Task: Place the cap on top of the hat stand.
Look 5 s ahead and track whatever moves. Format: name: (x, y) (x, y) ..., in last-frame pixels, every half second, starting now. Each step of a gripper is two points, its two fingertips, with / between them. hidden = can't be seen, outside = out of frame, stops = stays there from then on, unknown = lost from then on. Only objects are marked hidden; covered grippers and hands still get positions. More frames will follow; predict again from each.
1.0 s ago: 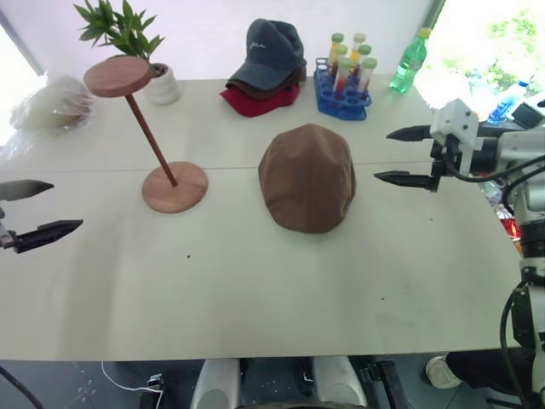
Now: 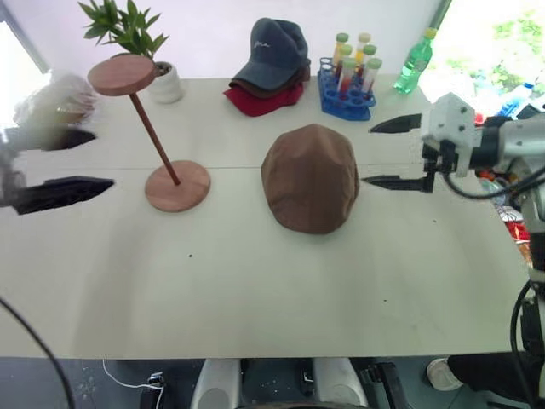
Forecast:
brown flat cap: (310, 179) (310, 179) (310, 177) (313, 173) (307, 133) (285, 36) (106, 12) (115, 66) (120, 82) (124, 98) (126, 104)
left gripper: (96, 136)/(115, 181) (181, 167)/(178, 218) (200, 165)/(193, 213) (201, 159)/(196, 206) (185, 147)/(185, 193) (140, 121)/(155, 163) (38, 94)/(61, 124) (13, 94)/(48, 124) (38, 102)/(69, 135) (62, 111)/(90, 145) (82, 115)/(111, 160)
right gripper: (369, 130)/(361, 179) (329, 200)/(322, 243) (318, 198)/(308, 235) (313, 183)/(308, 211) (315, 145)/(314, 161) (310, 35)/(308, 51) (141, 5)/(141, 21) (119, 53)/(121, 68) (151, 88)/(154, 113) (183, 124)/(188, 157) (266, 114)/(272, 147)

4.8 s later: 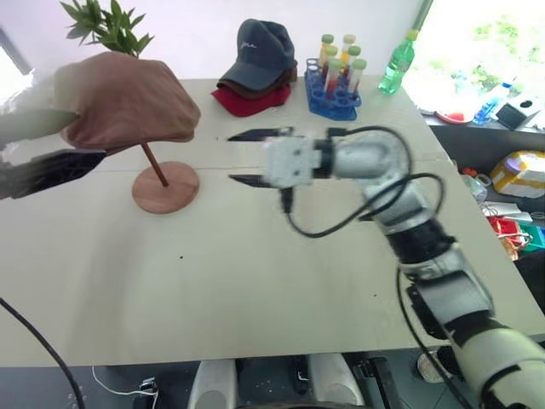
brown flat cap: (126, 104) (126, 104) (126, 104) (126, 104) (123, 102) (113, 93) (109, 89) (102, 100) (103, 112) (104, 117) (100, 118)
left gripper: (80, 116)/(107, 153) (86, 115)/(118, 171) (91, 115)/(125, 175) (107, 112)/(138, 164) (130, 119)/(145, 153) (116, 113)/(121, 134) (85, 104)/(88, 122) (61, 121)/(63, 136) (52, 127)/(80, 166) (26, 140)/(77, 201) (0, 152)/(22, 213)
right gripper: (227, 139)/(228, 176) (325, 76)/(337, 103) (364, 48)/(382, 70) (361, 52)/(378, 73) (355, 65)/(370, 88) (352, 71)/(365, 100) (345, 79)/(359, 109) (343, 87)/(355, 117) (344, 89)/(355, 120) (340, 92)/(349, 121) (339, 90)/(346, 118)

